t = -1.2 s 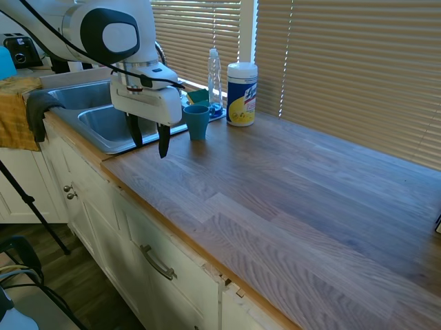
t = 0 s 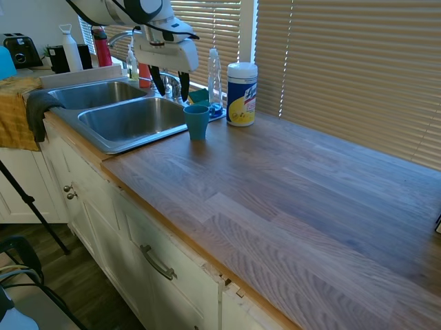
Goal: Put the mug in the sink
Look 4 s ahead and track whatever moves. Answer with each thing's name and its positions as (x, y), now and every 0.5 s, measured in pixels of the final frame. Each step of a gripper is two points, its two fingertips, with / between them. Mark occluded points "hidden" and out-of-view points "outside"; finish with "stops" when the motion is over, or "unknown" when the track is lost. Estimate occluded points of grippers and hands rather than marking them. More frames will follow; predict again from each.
teal mug: (197, 122) (197, 122) (197, 122) (197, 122) (198, 122) (189, 112) (165, 112) (160, 127) hidden
gripper: (186, 99)/(166, 94) (198, 115)/(180, 110) (200, 123)/(183, 118) (196, 123)/(186, 119) (193, 122)/(190, 121) (184, 114)/(184, 114) (154, 99)/(154, 99) (155, 128)/(155, 128) (158, 144)/(158, 144)

